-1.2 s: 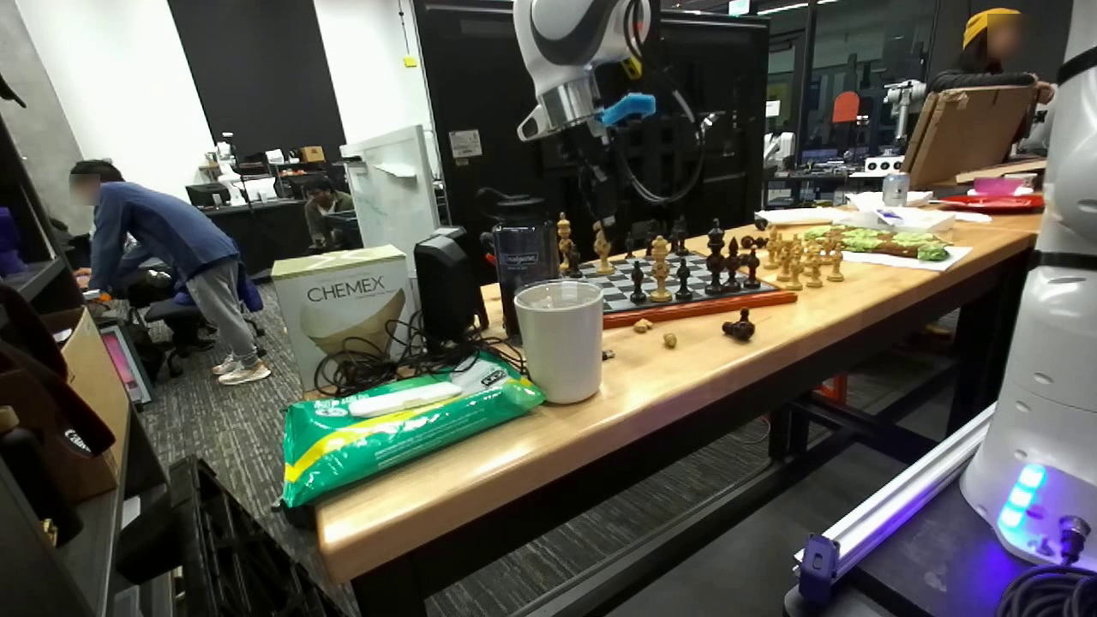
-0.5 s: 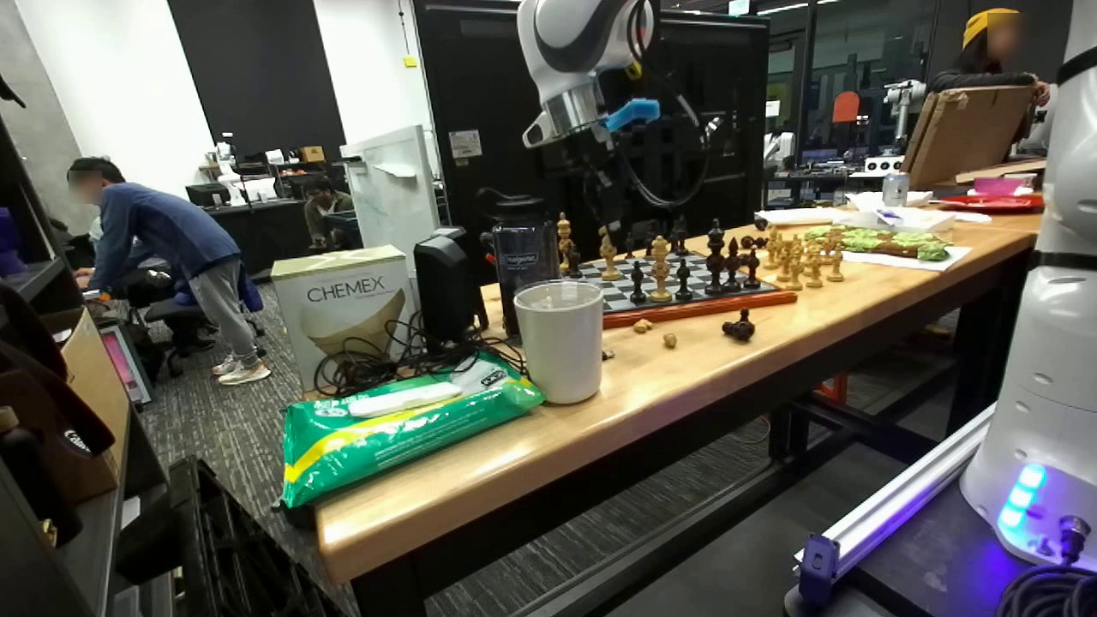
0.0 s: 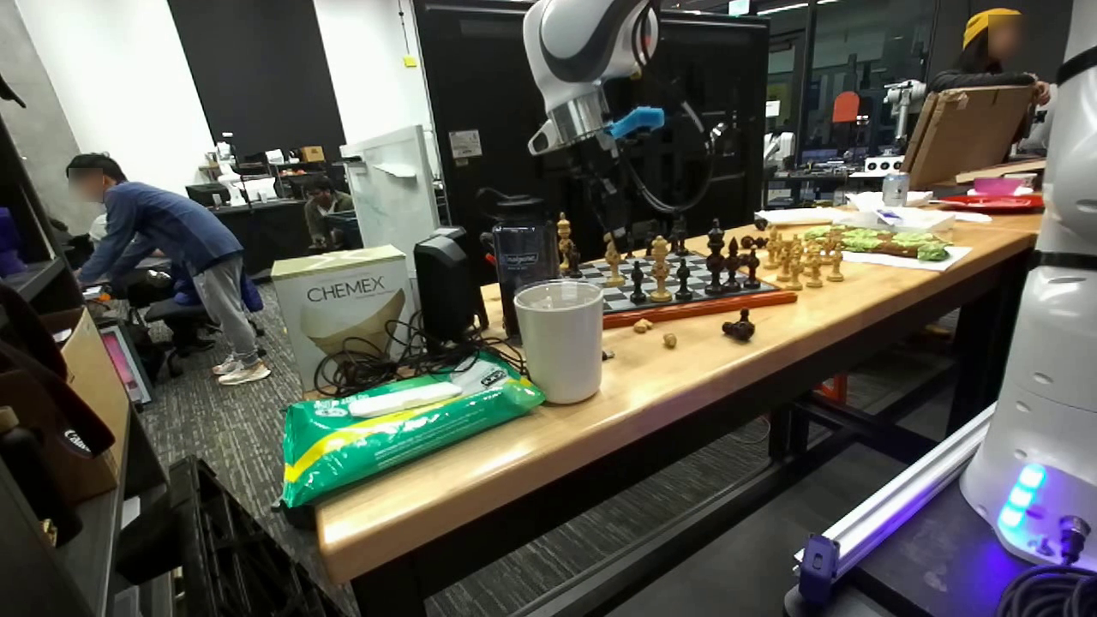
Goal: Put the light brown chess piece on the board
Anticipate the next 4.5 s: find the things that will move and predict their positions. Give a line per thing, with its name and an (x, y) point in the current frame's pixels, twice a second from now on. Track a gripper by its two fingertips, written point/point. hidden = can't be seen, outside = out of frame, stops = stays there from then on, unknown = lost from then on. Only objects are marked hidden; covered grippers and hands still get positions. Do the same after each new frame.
gripper: (622, 251)/(624, 252) (626, 256)/(629, 257) (627, 261)/(629, 262) (627, 264)/(629, 265) (626, 265)/(628, 266) (621, 263)/(628, 266) (615, 246)/(625, 251) (613, 222)/(617, 227) (623, 184)/(612, 193) (644, 156)/(616, 168)

